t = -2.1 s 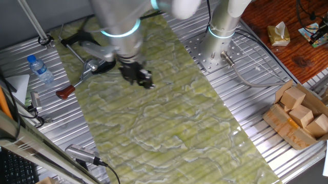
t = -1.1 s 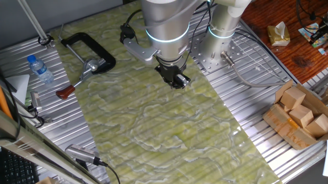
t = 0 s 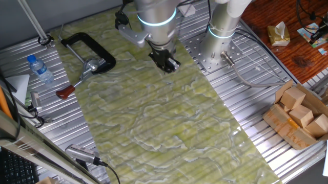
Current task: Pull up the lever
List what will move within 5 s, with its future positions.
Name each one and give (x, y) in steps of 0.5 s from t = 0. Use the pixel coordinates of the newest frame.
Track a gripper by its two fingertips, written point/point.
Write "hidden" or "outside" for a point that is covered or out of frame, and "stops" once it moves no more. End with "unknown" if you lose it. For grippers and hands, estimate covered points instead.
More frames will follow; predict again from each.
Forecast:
black two-finger gripper: (167, 73)/(173, 72) (161, 69)/(166, 68) (154, 66)/(159, 64) (139, 68)/(144, 65) (132, 74)/(137, 72) (131, 79)/(137, 76) (131, 80)/(137, 77) (132, 80)/(137, 77) (132, 80)/(137, 78) (125, 74)/(130, 71) (122, 70)/(128, 66)

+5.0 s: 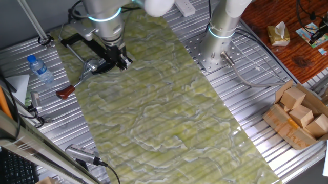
black two-finger gripper: (122, 70)/(128, 66) (122, 70)/(127, 66) (116, 67)/(121, 63) (105, 66)/(110, 63) (94, 71)/(100, 67) (92, 73)/(97, 70) (91, 73)/(96, 69) (90, 72)/(95, 69) (89, 73)/(94, 70) (85, 79)/(90, 77) (82, 83)/(88, 81)

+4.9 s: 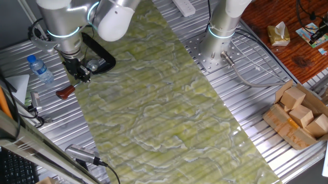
metal lever with red-brown handle: (80, 78) (80, 78) (81, 79) (81, 78) (80, 78) (80, 78) (81, 79) (82, 80) (83, 79) (83, 76) (84, 72)
black two-finger gripper: (83, 82)/(88, 81) (80, 85)/(86, 84) (77, 86)/(84, 86) (77, 86)/(84, 85) (77, 86)/(83, 85) (78, 86)/(83, 84) (80, 87)/(84, 85) (81, 88)/(85, 85) (81, 86)/(86, 84) (81, 83)/(86, 81) (82, 78)/(86, 75)

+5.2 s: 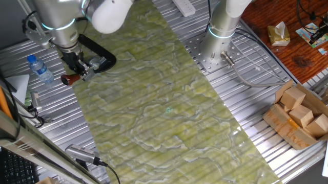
black two-finger gripper: (82, 76)/(86, 73) (85, 72)/(89, 70) (85, 71)/(91, 69) (86, 70)/(93, 68) (86, 69)/(94, 67) (86, 67)/(95, 67) (84, 63)/(93, 64) (82, 62)/(91, 63) (80, 67)/(88, 66) (79, 74)/(84, 71) (79, 72)/(85, 69)

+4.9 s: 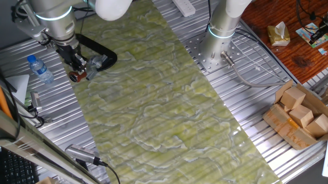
black two-finger gripper: (79, 74)/(85, 71) (77, 65)/(85, 64) (78, 62)/(87, 64) (75, 64)/(90, 67) (75, 68)/(90, 72) (77, 67)/(91, 69) (77, 68)/(90, 70) (76, 69)/(89, 71) (75, 70)/(89, 73) (75, 71)/(90, 75) (79, 71)/(91, 74)

